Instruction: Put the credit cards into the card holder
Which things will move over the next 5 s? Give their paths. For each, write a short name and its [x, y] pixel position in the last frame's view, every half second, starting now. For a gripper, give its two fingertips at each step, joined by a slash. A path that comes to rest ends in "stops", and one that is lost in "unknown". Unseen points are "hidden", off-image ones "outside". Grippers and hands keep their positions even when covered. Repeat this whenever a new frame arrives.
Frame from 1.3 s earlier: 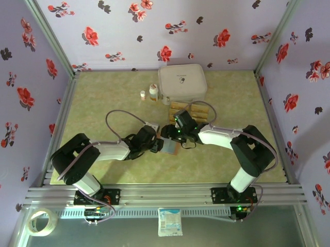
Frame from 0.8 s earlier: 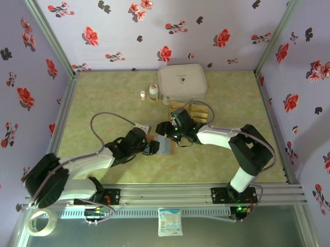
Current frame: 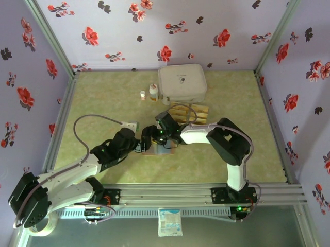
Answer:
robot's left gripper: [134, 136]/[148, 138] [144, 133]/[159, 136] [132, 144]/[149, 145] [130, 145]/[148, 146] [131, 146]/[149, 147] [131, 146]/[149, 147] [132, 137]/[151, 138] [126, 130]/[145, 132] [124, 131]/[143, 132] stops
robot's right gripper: [143, 136]/[150, 139] [158, 131]/[166, 133] [176, 140]/[184, 140] [183, 143]/[183, 143] [188, 144]/[188, 144] [186, 145]/[193, 145] [184, 120]/[203, 118] [180, 118]/[197, 111] [180, 126]/[186, 121] [178, 125]/[182, 121] [178, 125]/[181, 121]

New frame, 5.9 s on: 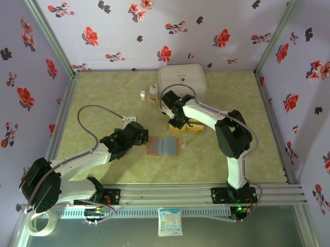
yellow credit card: [177, 127] [176, 128] [177, 125] [178, 122] hidden hidden hidden hidden [174, 124] [173, 131] [172, 134]
robot's left gripper: [124, 131]/[143, 131] [124, 131]/[143, 131] [124, 131]/[143, 131] [124, 131]/[143, 131] [124, 131]/[143, 132] [124, 132]/[143, 133] [125, 131]/[143, 132] [125, 130]/[144, 132] [132, 129]/[150, 133] [134, 134]/[151, 139] [134, 137]/[151, 142]
robot's right gripper: [179, 125]/[180, 123] [177, 126]/[179, 124] [177, 128]/[180, 124] [180, 121]/[183, 118] [180, 121]/[182, 119] [180, 121]/[181, 121] [179, 118]/[179, 118] [176, 114]/[176, 114] [178, 128]/[178, 128] [177, 135]/[177, 135] [173, 136]/[173, 136]

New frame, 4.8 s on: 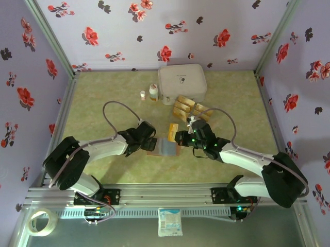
yellow credit card: [173, 133] [170, 135] [168, 137] [166, 139] [166, 140] [167, 140] [167, 141] [166, 142] [166, 143] stops
robot's left gripper: [134, 136]/[152, 141] [133, 140]/[150, 145] [132, 141]/[149, 145] [135, 137]/[153, 141] [134, 142]/[151, 147] stops
robot's right gripper: [175, 136]/[175, 136] [171, 138]/[171, 138] [169, 141]/[169, 141] [169, 142]/[169, 142] [171, 144]/[171, 144] [171, 143]/[171, 143] [169, 145]/[169, 145] [167, 145]/[167, 145] [168, 146]/[168, 146] [169, 148]/[169, 148] [169, 149]/[169, 149]

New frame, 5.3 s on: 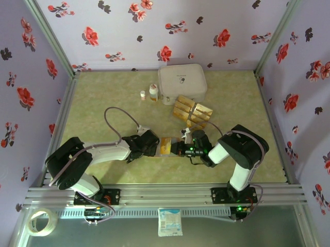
robot's right gripper: [169, 149]/[169, 149] [168, 149]/[168, 149] [168, 149]/[168, 149] [168, 149]/[168, 149] [168, 149]/[168, 149] [168, 149]/[168, 149] [167, 149]/[167, 149] [168, 149]/[168, 149] [168, 149]/[168, 149] [167, 147]/[168, 148] [169, 146]/[175, 148]

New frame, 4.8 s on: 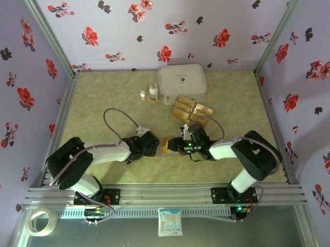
brown card holder with clear sleeves: [167, 147] [174, 148] stops
yellow credit card: [167, 146] [174, 147] stops
robot's right gripper: [167, 146]/[172, 148] [171, 147]/[180, 148] [177, 145]/[185, 145] [174, 137]/[175, 137] [170, 135]/[171, 135] [170, 137]/[170, 137] [170, 138]/[170, 138] [170, 139]/[170, 139] [175, 136]/[175, 136] [183, 144]/[183, 144] [183, 146]/[183, 146]

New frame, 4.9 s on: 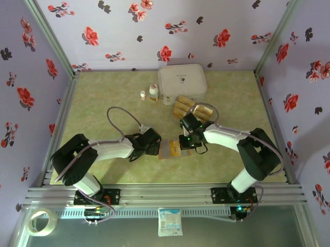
yellow credit card: [175, 148] [174, 148] [172, 148] [171, 149] [171, 149] [169, 149] [166, 150] [164, 150] stops
robot's right gripper: [183, 146]/[183, 146] [181, 146]/[181, 146] [179, 146]/[179, 146] [180, 146]/[181, 145] [180, 144]/[180, 144] [176, 145]/[176, 145] [169, 146]/[169, 146] [167, 144]/[167, 144] [172, 145]/[172, 145] [171, 146]/[171, 146] [168, 147]/[170, 146]

